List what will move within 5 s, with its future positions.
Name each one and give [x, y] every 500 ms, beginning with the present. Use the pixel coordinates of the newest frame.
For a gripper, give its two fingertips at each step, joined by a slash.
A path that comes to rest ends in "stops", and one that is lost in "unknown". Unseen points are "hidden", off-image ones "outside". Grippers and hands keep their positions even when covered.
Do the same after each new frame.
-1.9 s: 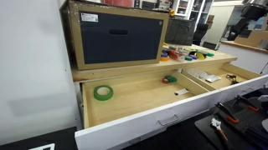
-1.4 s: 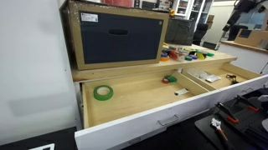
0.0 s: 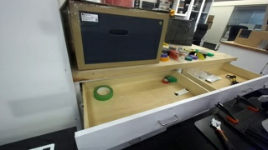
gripper: [184, 13]/[185, 12] [185, 7]/[189, 7] [185, 7]/[189, 6] [185, 7]/[189, 6] [185, 7]/[189, 7] [176, 12]/[175, 13] [172, 20]/[168, 22] [182, 25]/[175, 26] [185, 38]/[175, 40] [179, 48]/[170, 50] [174, 56]/[168, 60]

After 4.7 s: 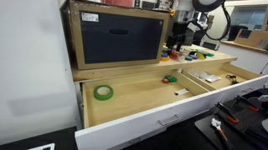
gripper: [177, 51]/[169, 54] [171, 57]/[166, 62] [159, 56]/[156, 63] [154, 55]/[152, 63] [155, 55]/[152, 63] [155, 55]/[152, 63] [155, 55]/[152, 63] [155, 55]/[152, 63] [155, 55]/[152, 63] [155, 55]/[152, 63] [153, 60]/[149, 68]

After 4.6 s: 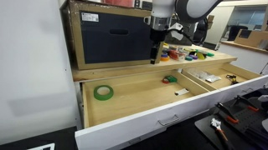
gripper: [155, 55]/[152, 63] [152, 61]/[149, 69] [150, 71]/[145, 78] [147, 76]/[140, 82] [141, 80]/[132, 86] [133, 83]/[122, 88] [126, 84]/[114, 88] [122, 85]/[109, 88] [120, 85]/[108, 88] [120, 89]/[107, 94] [118, 88]/[105, 95]

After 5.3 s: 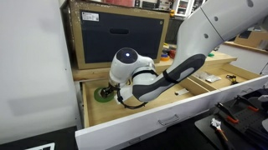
green tape roll: [104, 95] [104, 99] [103, 107] [108, 111] stops
gripper: [118, 88]/[106, 95] [117, 91]/[106, 99] [122, 95]/[113, 103] [136, 94]/[127, 103] [143, 88]/[133, 94] [140, 85]/[129, 90] [139, 90]/[127, 96] [142, 100]/[130, 107] [144, 101]/[132, 107] [145, 95]/[133, 99] [143, 94]/[131, 97]

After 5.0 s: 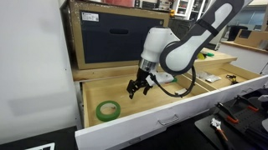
gripper: [143, 94]/[131, 97] [136, 90]/[124, 93] [136, 90]/[124, 93] [132, 90]/[119, 93] [123, 90]/[108, 94] [122, 98]/[108, 103] [123, 102]/[108, 108] [127, 105]/[113, 111] [123, 108]/[116, 111] [123, 108]/[122, 108] [126, 106]/[119, 109]

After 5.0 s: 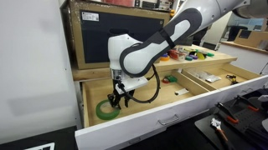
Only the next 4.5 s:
gripper: [126, 106]/[119, 109] [127, 102]/[113, 108] [127, 99]/[112, 104] [129, 98]/[114, 102] [123, 95]/[108, 98] [118, 95]/[102, 98] [116, 98]/[100, 102] [116, 97]/[100, 101] [124, 104]/[109, 108] [127, 105]/[113, 109]

